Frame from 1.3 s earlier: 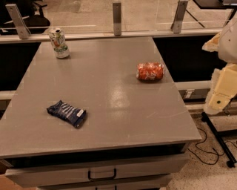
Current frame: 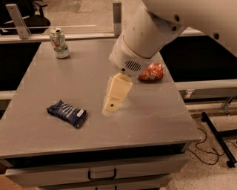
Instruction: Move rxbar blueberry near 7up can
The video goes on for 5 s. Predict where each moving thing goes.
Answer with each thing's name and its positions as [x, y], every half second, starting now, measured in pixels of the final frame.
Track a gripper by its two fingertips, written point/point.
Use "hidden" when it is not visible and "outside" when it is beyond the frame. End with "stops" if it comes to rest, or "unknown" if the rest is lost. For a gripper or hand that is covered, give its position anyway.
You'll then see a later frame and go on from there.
dark blue rxbar: [67, 114] [67, 114] [67, 114] [67, 114] [67, 114] [68, 112] [69, 111] [72, 108] [84, 89] [92, 69] [92, 56]
robot gripper: [107, 114]/[108, 100] [100, 113]/[102, 100] [84, 116]/[87, 102] [65, 119]/[71, 105] [56, 124]/[65, 107] [59, 121]/[68, 107] [63, 117]/[71, 108] [67, 114]/[72, 107] [79, 95]/[84, 88] [88, 75]/[92, 68] [88, 62]/[93, 55]

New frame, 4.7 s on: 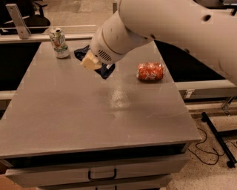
dark blue rxbar: [95, 62] [91, 53] [87, 48] [84, 46] [81, 43] [82, 48] [83, 52] [82, 57] [81, 60] stops
robot gripper: [90, 68]/[95, 61] [86, 59]/[91, 53] [83, 54]/[88, 48] [80, 52]/[85, 46] [77, 49]/[81, 43] [78, 53]/[82, 47] [79, 56]/[83, 51] [76, 62]/[82, 54] [73, 66]/[79, 56] [75, 61]/[80, 52] [88, 46]/[91, 38]

